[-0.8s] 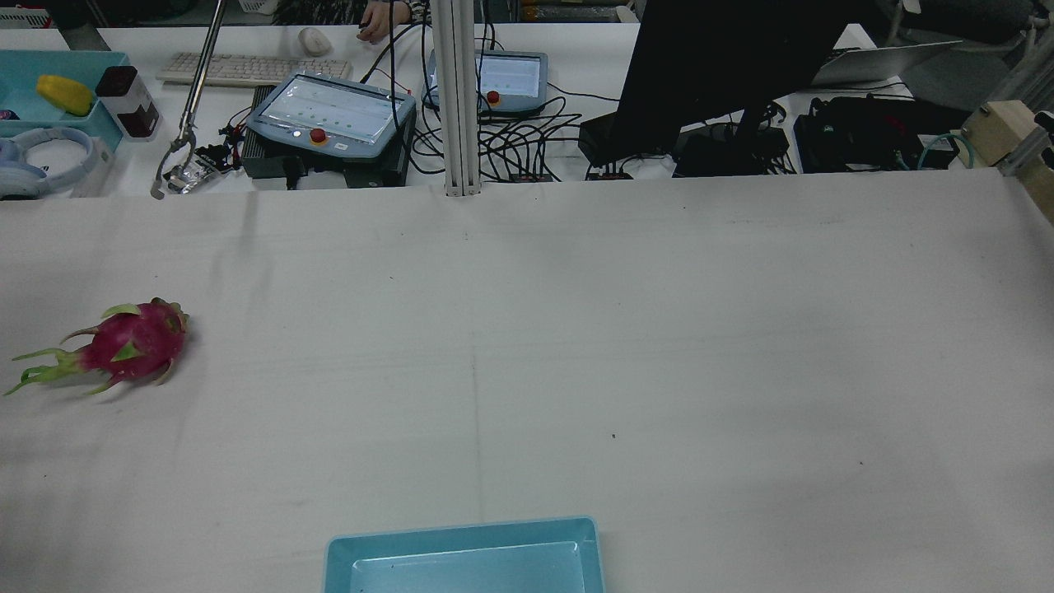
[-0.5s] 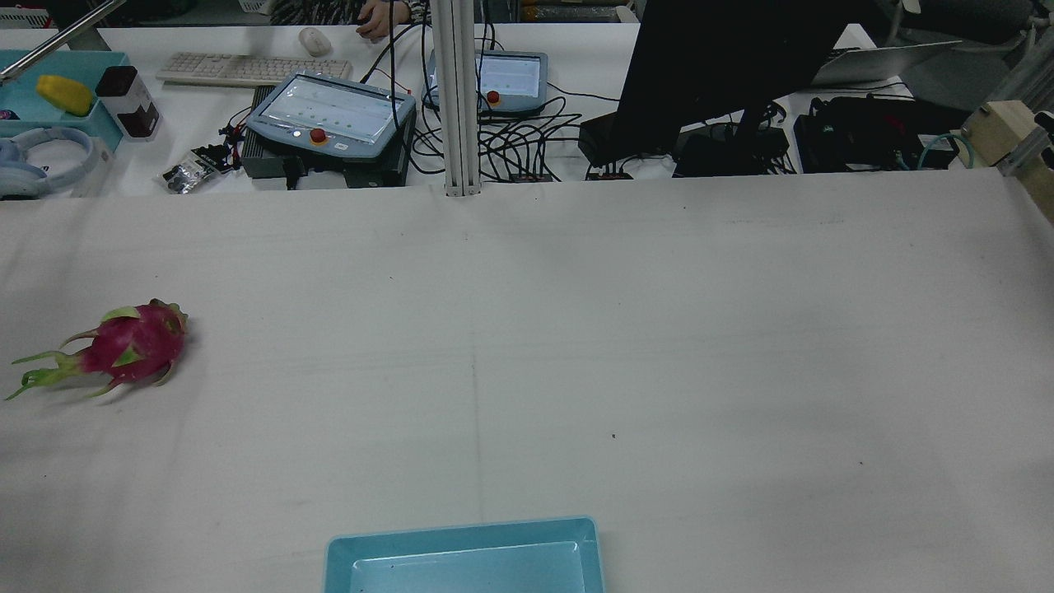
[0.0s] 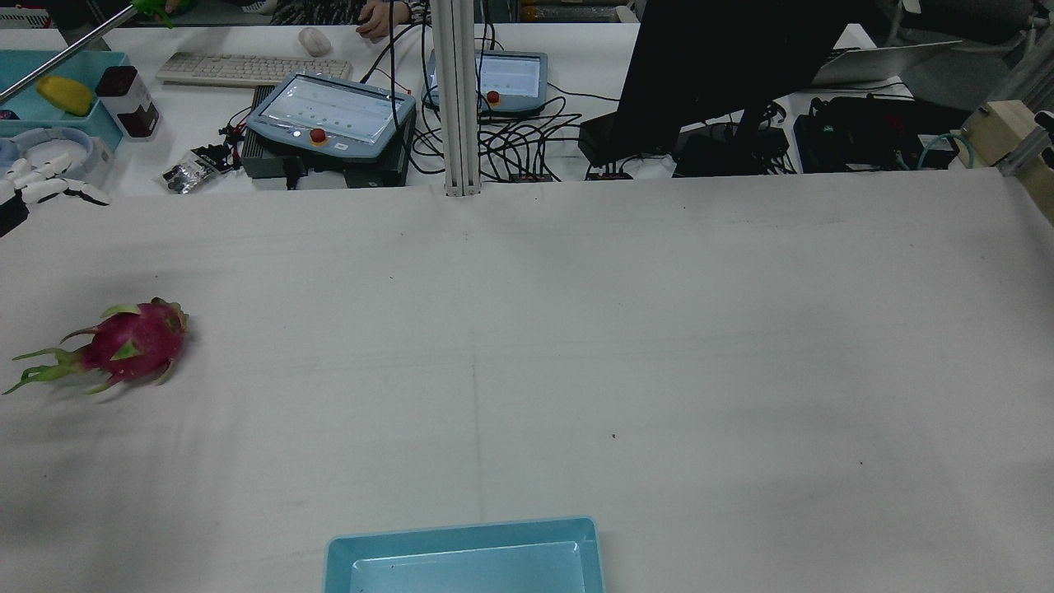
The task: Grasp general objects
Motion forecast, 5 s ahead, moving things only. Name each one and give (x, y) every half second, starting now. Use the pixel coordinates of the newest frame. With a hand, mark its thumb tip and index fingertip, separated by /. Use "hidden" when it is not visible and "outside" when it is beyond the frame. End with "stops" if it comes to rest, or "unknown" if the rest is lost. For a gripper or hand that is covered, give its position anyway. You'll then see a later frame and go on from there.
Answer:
five-fingered robot hand: (0, 296)/(109, 203) (32, 343)/(142, 240) (63, 389)/(175, 277) (80, 408)/(191, 298) (81, 409)/(189, 300) (80, 408)/(185, 300) (89, 409)/(191, 303) (104, 413)/(203, 308) (108, 406)/(189, 314) (112, 404)/(171, 321) (132, 389)/(181, 306)

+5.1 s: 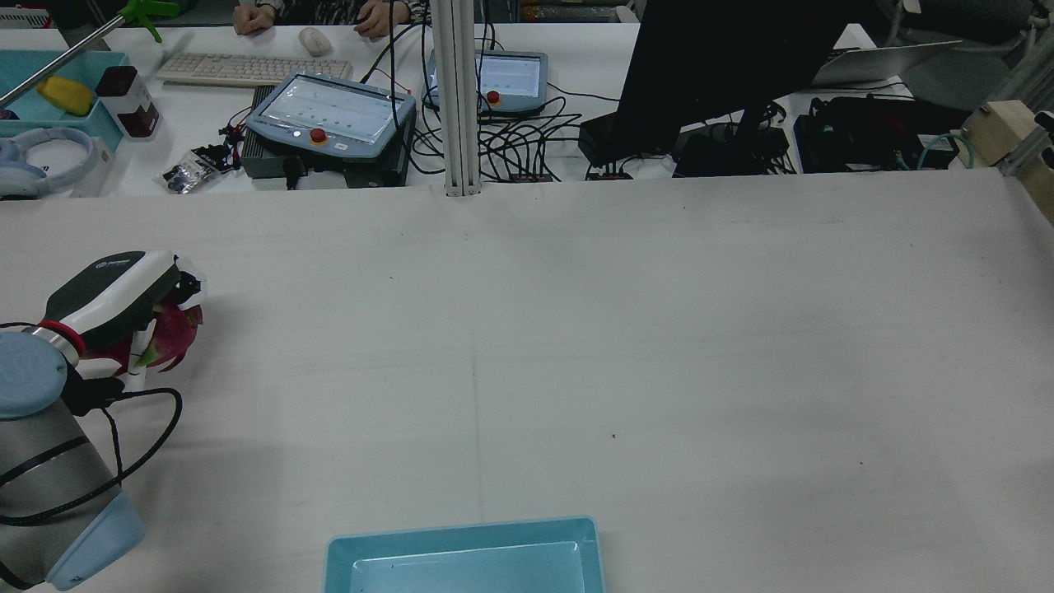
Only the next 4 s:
pink dragon fruit: (148, 334) (303, 315) (394, 401) (463, 490) (458, 578) (446, 590) hidden hidden hidden
five-fingered robot hand: (135, 387)/(183, 303) (276, 373)/(338, 289) (348, 464)/(431, 377) (402, 546)/(501, 470) (397, 591)/(496, 570) (403, 591)/(485, 587) (408, 591)/(552, 591) (322, 431)/(443, 376) (249, 295)/(351, 193)

